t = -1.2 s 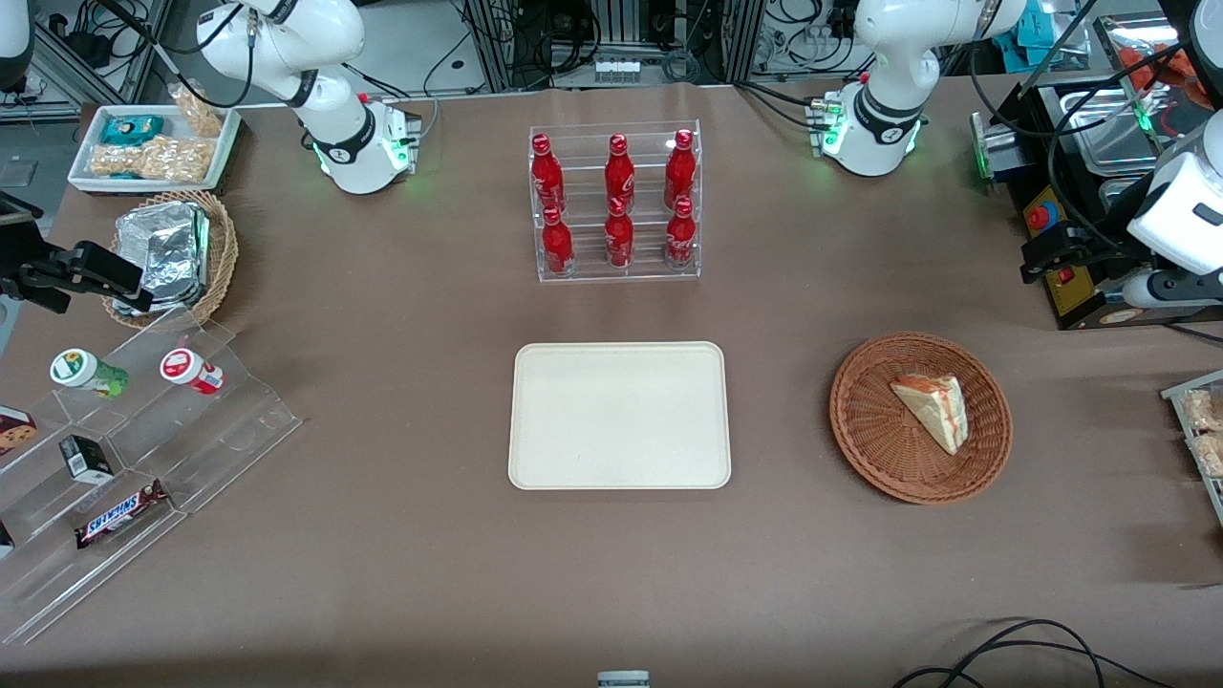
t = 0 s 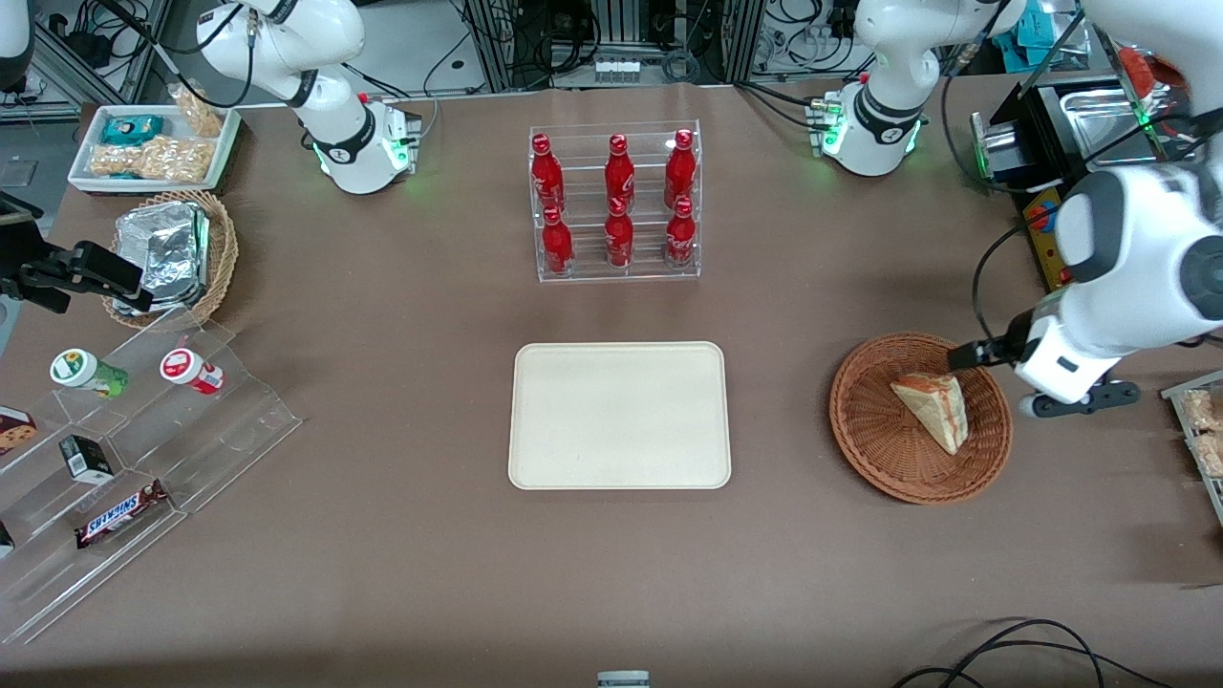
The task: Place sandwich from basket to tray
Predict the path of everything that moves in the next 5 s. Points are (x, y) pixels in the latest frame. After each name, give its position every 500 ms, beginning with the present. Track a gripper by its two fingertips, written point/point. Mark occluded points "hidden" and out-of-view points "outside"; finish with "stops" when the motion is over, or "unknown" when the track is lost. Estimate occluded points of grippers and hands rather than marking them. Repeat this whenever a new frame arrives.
triangular sandwich: (934, 409) (934, 409) (934, 409) (904, 411) (758, 437) (669, 430) (616, 420) stops
gripper: (954, 365)/(1013, 354) (939, 407)/(972, 369) (930, 406)/(949, 382) (907, 403)/(919, 392) (750, 422)/(757, 418) (645, 409)/(653, 409) (621, 400)/(629, 400) (619, 407)/(629, 406) (600, 402)/(647, 392) (728, 404)/(782, 376) (856, 379)/(910, 352)

